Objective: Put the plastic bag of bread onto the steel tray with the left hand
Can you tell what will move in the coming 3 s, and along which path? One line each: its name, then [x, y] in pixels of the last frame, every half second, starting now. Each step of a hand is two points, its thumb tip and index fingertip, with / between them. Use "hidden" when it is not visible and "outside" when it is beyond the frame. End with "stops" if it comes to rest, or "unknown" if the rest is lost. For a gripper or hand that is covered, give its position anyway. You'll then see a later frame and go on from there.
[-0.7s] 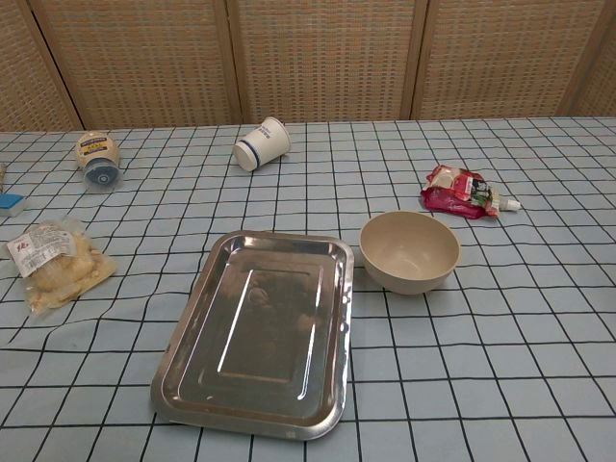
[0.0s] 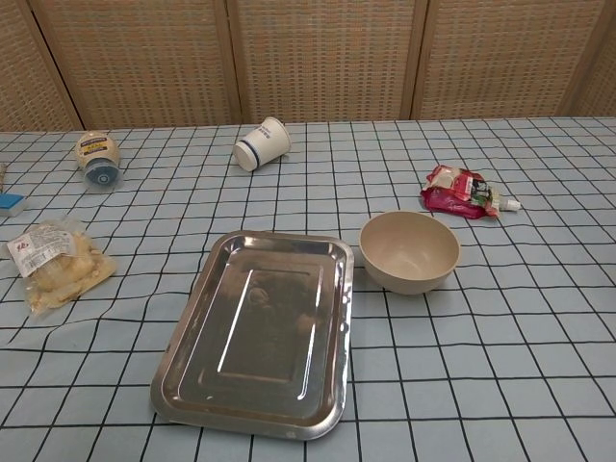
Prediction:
plastic bag of bread: [60, 265] [60, 265] [60, 265] [75, 249] [128, 224] [253, 304] [275, 328]
left robot hand: outside [0, 289]/[15, 188] [15, 299]/[87, 214] [46, 280]/[112, 217] [107, 248]/[154, 200] [206, 282]/[287, 191] [131, 266]/[198, 151]

